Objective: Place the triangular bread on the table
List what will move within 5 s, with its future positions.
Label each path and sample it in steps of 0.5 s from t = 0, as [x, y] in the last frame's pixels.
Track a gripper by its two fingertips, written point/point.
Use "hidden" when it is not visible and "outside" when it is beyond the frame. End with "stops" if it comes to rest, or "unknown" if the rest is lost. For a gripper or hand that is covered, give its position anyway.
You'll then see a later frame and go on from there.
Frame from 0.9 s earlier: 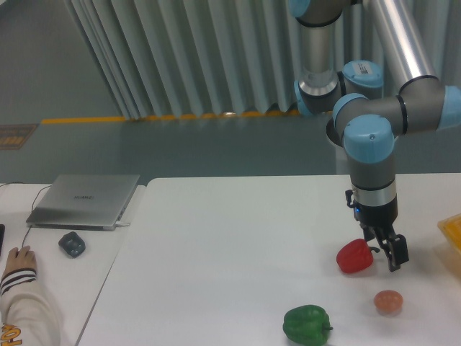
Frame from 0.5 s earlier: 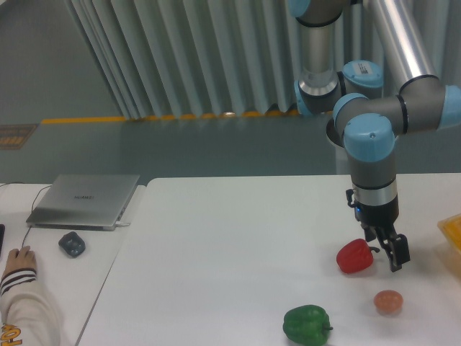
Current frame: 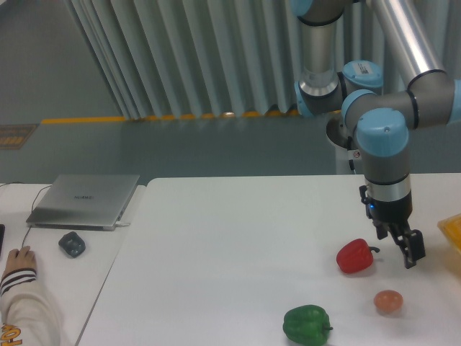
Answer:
gripper: [410, 263]/[383, 238] [441, 260]/[415, 233] outside outside outside outside outside outside outside outside outside

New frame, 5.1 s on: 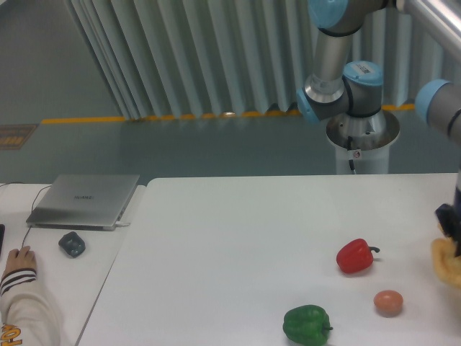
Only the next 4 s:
triangular bread: [460, 265] [429, 285] [398, 306] [389, 311] [383, 318] [377, 324] stops
brown egg: [388, 302] hidden hidden hidden hidden [433, 295] [432, 320] [416, 329] [418, 329]
gripper: outside [441, 282]/[427, 277] [406, 297]/[393, 293] [401, 301]/[385, 297] [422, 297]/[376, 286] [425, 293]/[379, 283] [429, 290]/[384, 278] [431, 287]/[386, 276] [444, 277]/[404, 258]

